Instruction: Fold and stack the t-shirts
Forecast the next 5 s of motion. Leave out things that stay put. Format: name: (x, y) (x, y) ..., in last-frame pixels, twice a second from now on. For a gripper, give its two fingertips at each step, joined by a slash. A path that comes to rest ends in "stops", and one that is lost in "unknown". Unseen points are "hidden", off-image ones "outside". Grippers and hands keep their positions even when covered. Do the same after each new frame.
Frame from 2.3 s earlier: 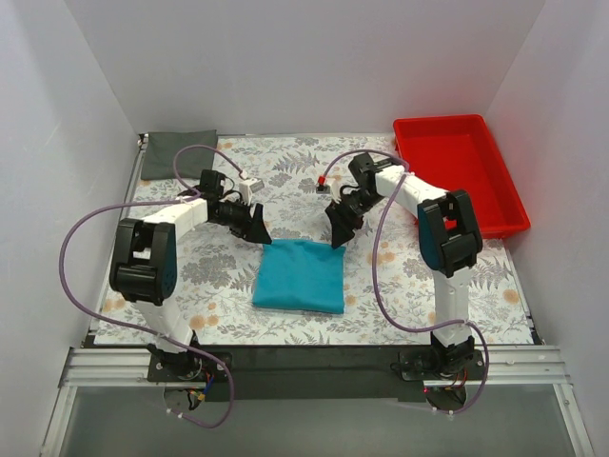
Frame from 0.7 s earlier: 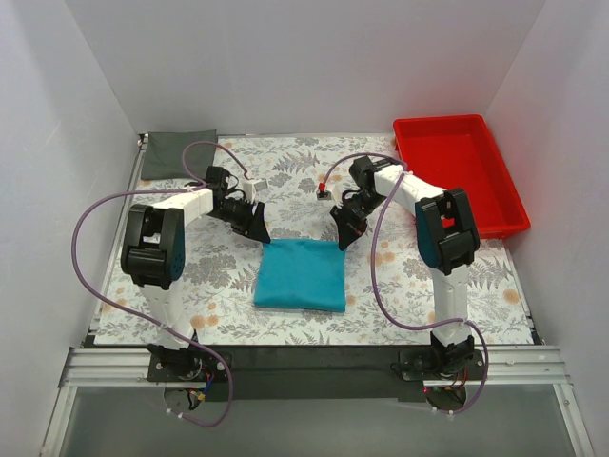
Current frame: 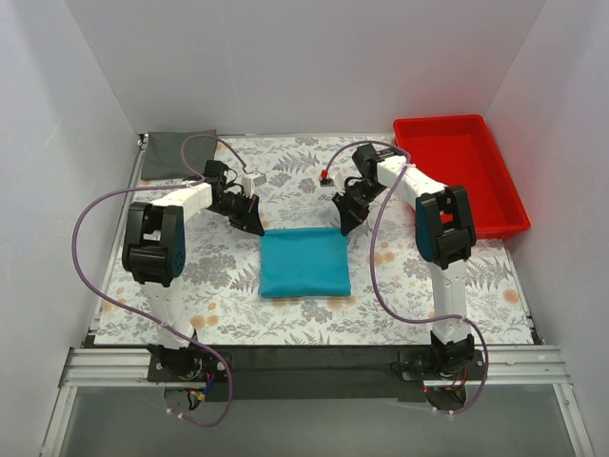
folded teal t-shirt: (304, 262) (304, 247) stops
robot's left gripper: (263, 233)/(264, 233) (265, 220)/(267, 221) (273, 225)/(279, 226) (293, 272)/(298, 268) (281, 276)/(284, 270) (230, 238)/(234, 233) (205, 245)/(214, 234) (203, 246)/(213, 234) (207, 251)/(217, 237) (234, 251)/(246, 231) (258, 253)/(268, 230)
robot's right gripper: (343, 234)/(343, 234) (341, 222)/(343, 219) (328, 215)/(336, 206) (314, 275)/(317, 275) (329, 277)/(331, 279) (318, 238)/(323, 235) (267, 284)/(269, 272) (270, 289)/(272, 279) (271, 278)/(271, 278) (268, 268)/(268, 268) (261, 261)/(261, 261)

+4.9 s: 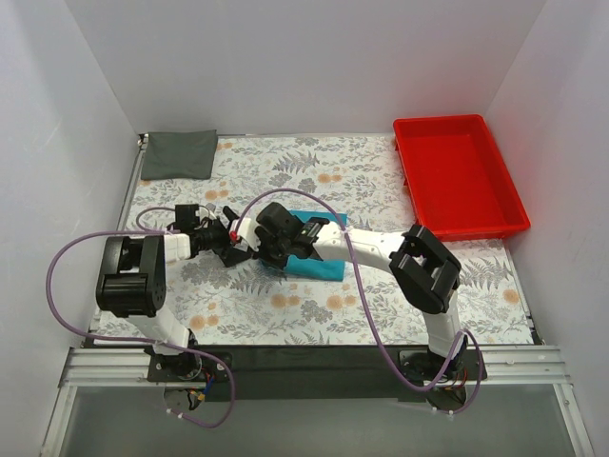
folded teal t-shirt: (306, 244) (303, 246) (299, 243) (292, 231) (266, 183) (227, 157) (216, 148) (210, 140) (208, 138) (199, 137) (192, 138)
robot's left gripper: (251, 255)/(262, 232) (267, 251)/(274, 233) (274, 245)/(278, 235) (269, 228)/(271, 227) (246, 172)/(248, 172) (210, 141)/(212, 141) (205, 137)/(208, 137) (203, 127)/(205, 127) (202, 126)/(205, 127) (192, 123)/(195, 124) (183, 126)/(186, 127)
robot's right gripper: (264, 264)/(264, 264) (258, 259)/(258, 259) (257, 261)/(257, 261) (263, 262)/(268, 248) (306, 245)/(320, 222) (318, 259)/(330, 236) (319, 260)/(331, 238) stops

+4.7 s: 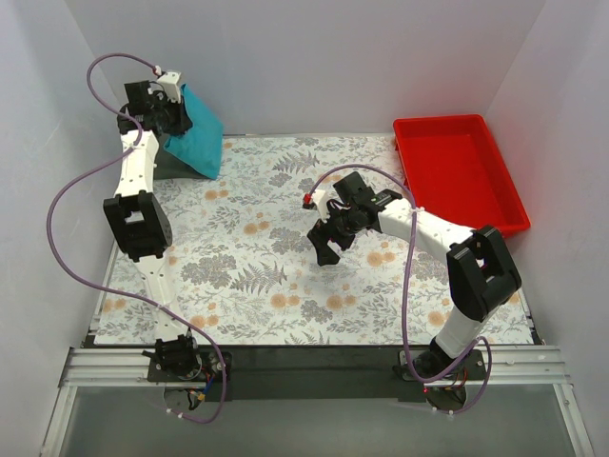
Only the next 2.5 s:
folded teal t-shirt: (196, 136) (191, 139) (185, 143) (181, 152) stops
robot's left gripper: (191, 123)/(193, 124) (180, 128)/(182, 128) (174, 135)/(176, 135) (147, 133)/(169, 140) (134, 120)/(165, 125) (224, 162)/(251, 167)
robot's right gripper: (319, 262)/(331, 241) (319, 265)/(332, 244) (320, 270)/(333, 250) (319, 269)/(332, 250) (326, 250)/(341, 232) (374, 229)/(397, 214)

